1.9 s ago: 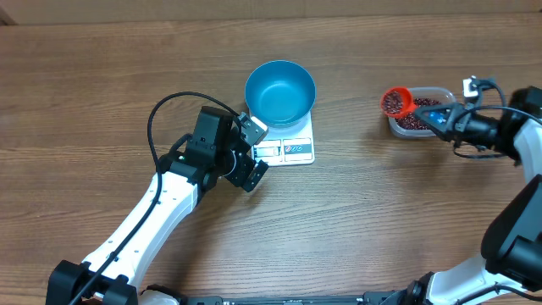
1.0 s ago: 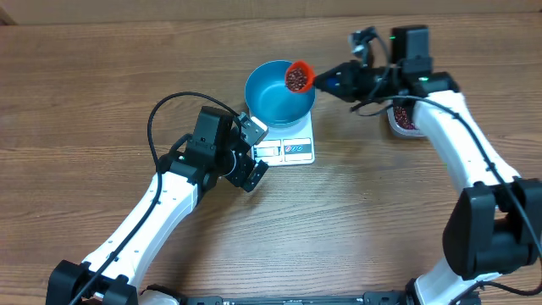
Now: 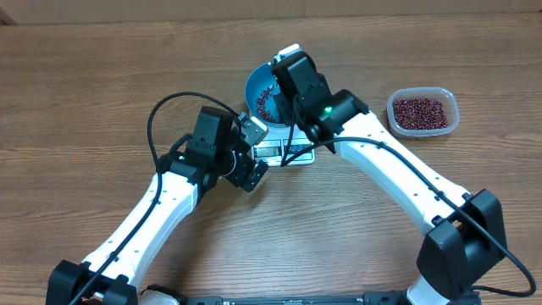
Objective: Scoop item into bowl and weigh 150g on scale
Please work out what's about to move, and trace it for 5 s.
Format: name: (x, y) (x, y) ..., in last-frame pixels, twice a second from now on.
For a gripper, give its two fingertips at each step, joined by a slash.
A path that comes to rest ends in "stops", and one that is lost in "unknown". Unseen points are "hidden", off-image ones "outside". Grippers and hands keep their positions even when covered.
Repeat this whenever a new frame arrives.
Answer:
red measuring scoop: hidden hidden (359, 67) (422, 89) (438, 111) hidden hidden hidden hidden (423, 114) (420, 111)
robot's right gripper: (298, 91)/(298, 91) (302, 91)/(302, 91) (354, 71)/(354, 71) (446, 88)/(446, 88) (438, 113)/(438, 113) (439, 114)/(439, 114) (437, 122)/(437, 122) (419, 125)/(419, 125) (410, 126)/(410, 126) (420, 124)/(420, 124) (441, 127)/(441, 127)

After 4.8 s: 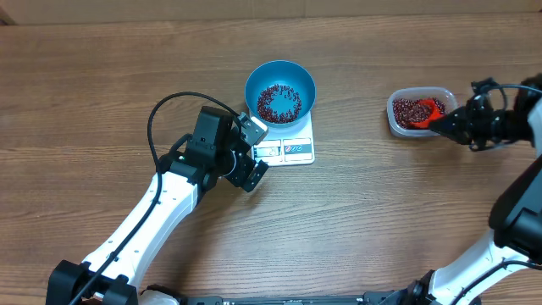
red measuring scoop: (428, 114) (410, 107) (393, 100) (376, 92) (328, 88) (299, 81) hidden hidden hidden (438, 60) (429, 78)
robot's right gripper: (431, 127)/(431, 127) (443, 124)/(443, 124) (441, 118)/(441, 118) (383, 111)/(383, 111) (334, 106)/(334, 106) (302, 96)/(302, 96) (299, 94)/(299, 94) (302, 90)/(302, 90) (323, 85)/(323, 85) (450, 84)/(450, 84) (433, 112)/(433, 112)

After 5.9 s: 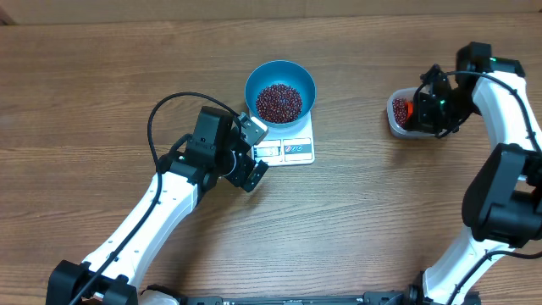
red measuring scoop: (413, 111) (422, 112) (427, 105) (401, 93) (352, 79) (321, 78) (305, 85) hidden (297, 73) (315, 66) (363, 76)
robot's right gripper: (407, 127)/(407, 127) (419, 122)/(419, 122) (435, 123)/(435, 123) (411, 111)/(411, 111) (358, 101)/(358, 101) (326, 88)/(326, 88) (308, 99)/(308, 99) (303, 102)/(303, 102) (303, 95)/(303, 95) (298, 94)/(298, 94) (377, 96)/(377, 96)

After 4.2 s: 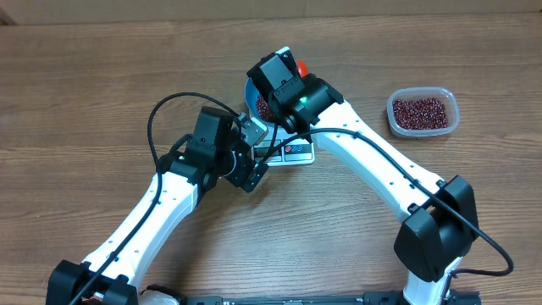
red measuring scoop: (297, 73) (328, 62) (392, 92) (423, 91) (430, 91) (437, 91) (439, 102) (428, 112) (419, 112) (414, 110) (412, 109)
robot's right gripper: (302, 95)/(302, 95) (321, 81)/(321, 81) (404, 113)/(404, 113) (435, 93)/(435, 93) (436, 99)/(436, 99) (437, 102)/(437, 102) (441, 117)/(441, 117) (426, 122)/(426, 122) (415, 128)/(415, 128) (410, 128)/(410, 128) (402, 126)/(402, 126)

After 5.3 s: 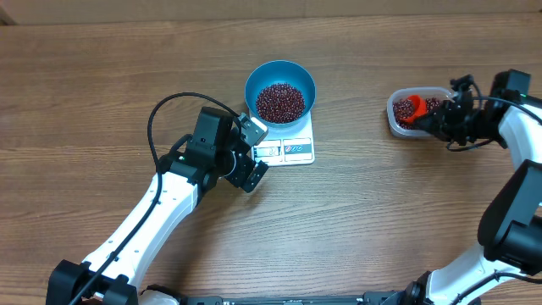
red measuring scoop: (417, 109) (427, 106) (427, 99) (369, 89) (333, 84) (298, 79) (308, 68) (334, 53) (430, 82) hidden hidden
robot's right gripper: (416, 123)/(416, 123) (434, 122)/(434, 122) (430, 116)/(430, 116) (373, 107)/(373, 107) (319, 104)/(319, 104) (297, 99)/(297, 99) (306, 91)/(306, 91) (334, 73)/(334, 73) (433, 101)/(433, 101) (439, 127)/(439, 127) (414, 127)/(414, 127)

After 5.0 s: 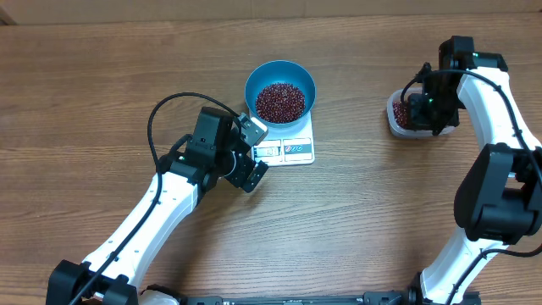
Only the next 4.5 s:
red measuring scoop: hidden hidden (429, 106) (411, 96) (351, 79) (303, 68) (290, 67) hidden (434, 67) (428, 101)
robot's right gripper: (412, 127)/(412, 127) (412, 123)/(412, 123) (433, 125)/(433, 125) (422, 112)/(422, 112) (355, 91)/(355, 91) (309, 87)/(309, 87) (303, 90)/(303, 90) (303, 86)/(303, 86) (403, 65)/(403, 65) (427, 118)/(427, 118)

